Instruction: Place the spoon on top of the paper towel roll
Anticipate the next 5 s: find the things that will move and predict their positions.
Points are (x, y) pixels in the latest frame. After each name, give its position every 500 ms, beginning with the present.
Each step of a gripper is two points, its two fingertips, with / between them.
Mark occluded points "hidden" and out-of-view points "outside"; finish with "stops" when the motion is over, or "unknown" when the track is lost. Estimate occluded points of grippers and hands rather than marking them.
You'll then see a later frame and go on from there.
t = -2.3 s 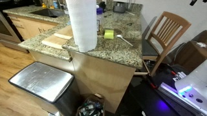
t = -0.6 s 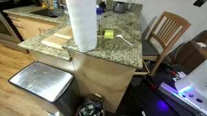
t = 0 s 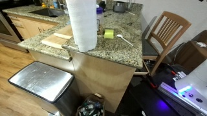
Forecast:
gripper: (200, 0)/outside outside outside outside outside outside (160, 4)/(181, 10) (155, 8)/(173, 14) (139, 22)/(148, 29) (137, 23)/(142, 30) (129, 31)/(128, 38)

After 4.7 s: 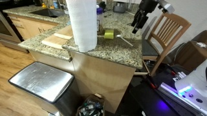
white plastic spoon: (125, 40) (125, 40) (125, 40) (125, 40) (125, 40) (125, 40) (125, 39) (125, 39) (132, 21) hidden hidden
gripper: (132, 26)/(134, 32) (129, 31)/(127, 38) (130, 37)/(127, 42) (130, 38)/(126, 43) (130, 40)/(125, 44) (129, 40)/(126, 42) (128, 40)/(128, 40) (127, 40)/(127, 40) (138, 19)/(138, 19) (143, 9)/(142, 9) outside

